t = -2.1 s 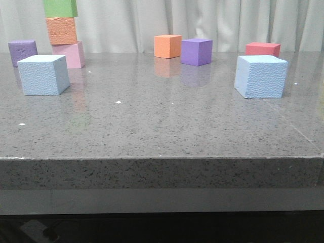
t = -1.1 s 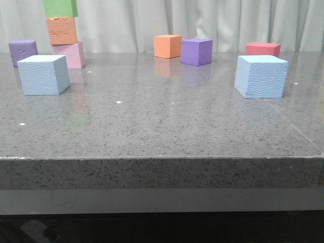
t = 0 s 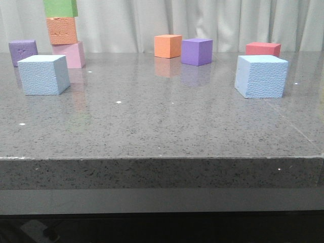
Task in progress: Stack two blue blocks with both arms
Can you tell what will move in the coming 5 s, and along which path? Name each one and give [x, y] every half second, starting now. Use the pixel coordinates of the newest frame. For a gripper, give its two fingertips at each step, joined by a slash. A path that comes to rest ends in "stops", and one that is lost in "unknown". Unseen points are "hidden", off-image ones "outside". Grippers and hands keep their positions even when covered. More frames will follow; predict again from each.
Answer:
light blue foam block: [261, 76] [261, 76] [261, 76] [261, 76] [261, 76] [261, 76] [261, 76] [261, 76] [263, 76] [233, 57] [185, 67]
robot's right gripper: outside outside outside outside outside [265, 18]/[301, 24] [246, 30]/[281, 36] [241, 58]/[275, 63] [242, 72]/[270, 76] [220, 58]/[247, 62] [159, 60]/[187, 62]

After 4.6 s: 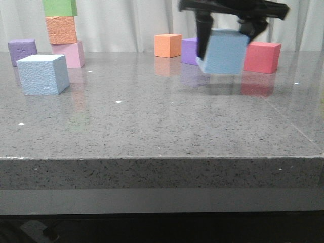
light blue foam block: [223, 52] [174, 72] [173, 73] stops
robot's left gripper: outside outside outside outside outside outside outside outside outside [11, 27]/[46, 26] [24, 52]/[59, 53]
robot's right gripper: [204, 49]/[232, 52] [156, 68]/[184, 70] [155, 72]/[185, 73] [159, 18]/[194, 20] outside outside outside stops

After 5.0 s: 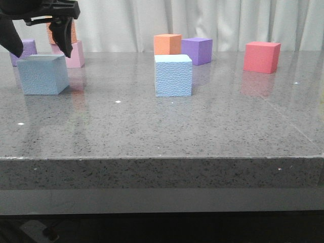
light blue foam block: [44, 75] [44, 75] [59, 60] [99, 47] [140, 34] [167, 29] [172, 35] [173, 40] stops
robot's left gripper: [24, 51]/[59, 52] [31, 74]/[65, 74] [52, 59]/[76, 59] [123, 1]/[136, 5] [160, 17]/[168, 26] [164, 16]/[169, 28] [171, 32]/[176, 45] [171, 30]/[176, 45] outside outside outside

